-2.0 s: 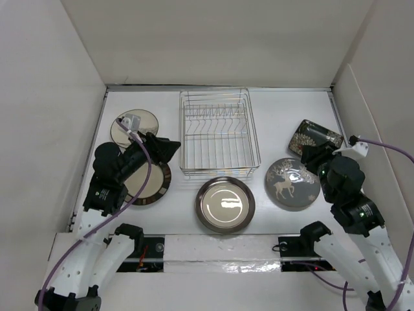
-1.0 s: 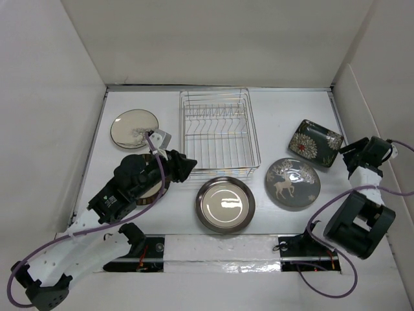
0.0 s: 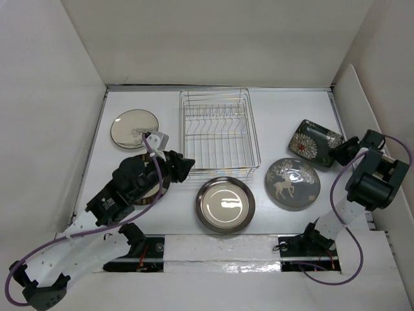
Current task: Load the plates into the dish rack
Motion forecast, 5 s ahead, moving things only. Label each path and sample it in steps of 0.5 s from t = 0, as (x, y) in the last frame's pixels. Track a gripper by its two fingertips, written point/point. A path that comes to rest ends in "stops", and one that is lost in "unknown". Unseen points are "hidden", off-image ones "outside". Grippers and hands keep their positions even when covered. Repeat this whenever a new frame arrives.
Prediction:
dark square floral plate: (316, 143) (310, 137) (314, 122) (288, 74) (255, 89) (254, 100) (246, 109) (242, 112) stops
robot's right gripper: (331, 150)/(334, 156) (326, 148)/(327, 149) (332, 122)/(332, 122) (310, 69)/(311, 69) (270, 70)/(271, 70) (266, 82)/(266, 82) (256, 90)/(257, 90) (249, 97)/(249, 96) (252, 97)/(265, 96) (322, 167)/(327, 174) (309, 179)/(318, 195)

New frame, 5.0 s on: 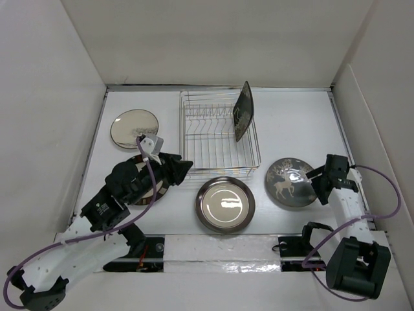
grey reindeer plate: (292, 183) (286, 176) (279, 179) (279, 175) (292, 159) (289, 153) (301, 156) (320, 119) (263, 76) (235, 70) (235, 86)
robot's right gripper: (310, 179)/(318, 195) (297, 182)/(306, 199) (299, 182)/(307, 197) (298, 183)/(301, 190) (310, 166)/(313, 175) (304, 171)/(304, 171) (312, 169)/(312, 169) (334, 136)/(334, 136) (288, 75)/(288, 75) (251, 65)/(251, 65) (249, 79)/(249, 79)

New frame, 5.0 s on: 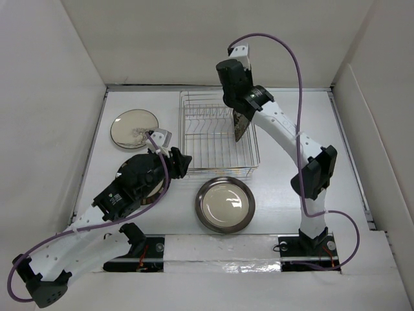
grey reindeer plate: (235, 87) (234, 102) (236, 110) stops
cream plate with metallic rim: (225, 204) (225, 204) (225, 204) (225, 204) (225, 204) (225, 204) (225, 204) (225, 208) (222, 216) (215, 182) (230, 108)
robot's left gripper: (180, 153)/(191, 156) (181, 154)/(191, 157) (181, 154)/(191, 157) (182, 154)/(193, 158) (183, 155)/(194, 158) (182, 154)/(192, 157) (181, 154)/(192, 157) (181, 154)/(192, 157) (178, 153)/(189, 155) (150, 145)/(163, 145) (157, 147)/(171, 148)
robot's right gripper: (249, 80)/(249, 80) (246, 97)/(246, 97) (243, 105)/(243, 105) (233, 99)/(251, 100) (256, 158)/(258, 158) (245, 209)/(256, 212) (242, 209)/(248, 212) (247, 212)/(248, 213) (242, 216)/(243, 216) (228, 166)/(228, 166) (250, 93)/(251, 93)

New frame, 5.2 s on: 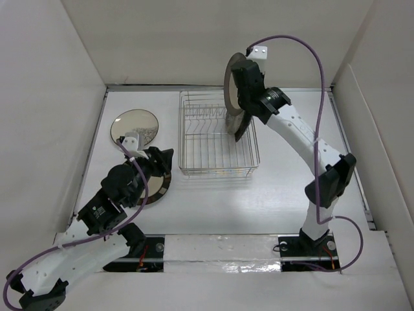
cream plate with metallic rim: (235, 84) (229, 92) (227, 100) (226, 106) stops
cream plate with tree pattern: (135, 129) (135, 129) (135, 129) (135, 129) (135, 129) (135, 129) (135, 129) (135, 129) (135, 129) (135, 128) (133, 120)
robot's left gripper: (160, 148)/(173, 149) (162, 148)/(175, 150) (163, 148)/(176, 150) (165, 149)/(178, 150) (164, 147)/(176, 146) (171, 129)/(182, 127) (122, 126)/(129, 118) (118, 153)/(123, 144) (115, 147)/(119, 139) (120, 140)/(121, 138) (118, 131)/(118, 129)
robot's right gripper: (251, 85)/(251, 85) (245, 91)/(245, 91) (238, 100)/(239, 100) (235, 104)/(236, 104) (228, 108)/(234, 108) (237, 97)/(246, 98) (253, 124)/(253, 124) (254, 126)/(256, 126) (253, 126)/(255, 126) (252, 129)/(254, 129) (248, 130)/(256, 129)

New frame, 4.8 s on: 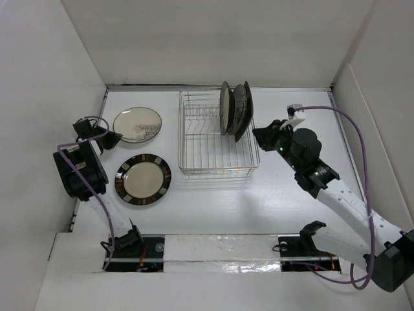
cream plate with tree pattern: (137, 125) (127, 109) (133, 92) (170, 98) (186, 111) (200, 108) (215, 95) (215, 105) (214, 110) stops
robot's left gripper: (120, 136)/(121, 134) (110, 120)/(110, 119) (107, 94)/(108, 93) (140, 96)/(141, 95) (153, 111)/(154, 111) (151, 128)/(160, 124) (174, 138)/(175, 138) (171, 143)/(178, 143) (167, 141)/(174, 142) (157, 139)/(167, 137) (131, 155)/(132, 154)
robot's right gripper: (253, 129)/(254, 129) (239, 135)/(251, 132) (222, 126)/(235, 121) (199, 118)/(210, 113) (195, 120)/(197, 119) (212, 111)/(212, 111) (228, 95)/(228, 95) (223, 110)/(223, 110) (220, 112)/(220, 112) (213, 110)/(225, 111) (224, 114)/(241, 115)

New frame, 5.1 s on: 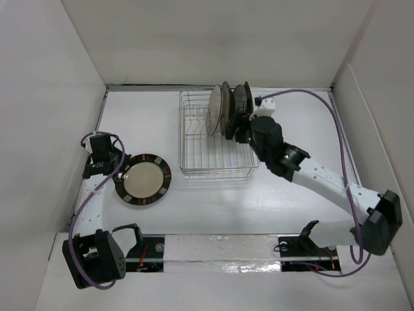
plate with dark striped rim: (143, 179) (143, 179) (143, 179) (155, 165) (156, 163) (155, 159) (144, 159) (134, 157) (137, 144) (142, 119) (158, 122)
robot's left gripper: (128, 160)/(129, 158) (112, 199)/(125, 179) (122, 200)/(133, 182) (137, 182)/(138, 175) (136, 177)/(136, 171) (137, 170)/(137, 168) (124, 170)/(125, 168) (112, 165)/(114, 163) (117, 152)/(118, 151) (118, 123)/(119, 121) (134, 122)/(135, 121)
robot's right gripper: (227, 122)/(244, 123) (243, 137)/(259, 136) (243, 139)/(257, 138) (243, 138)/(257, 138) (238, 142)/(253, 140) (237, 143)/(252, 141) (236, 144)/(250, 142) (231, 139)/(247, 135) (212, 136)/(225, 132) (190, 130)/(202, 128) (186, 125)/(197, 124)

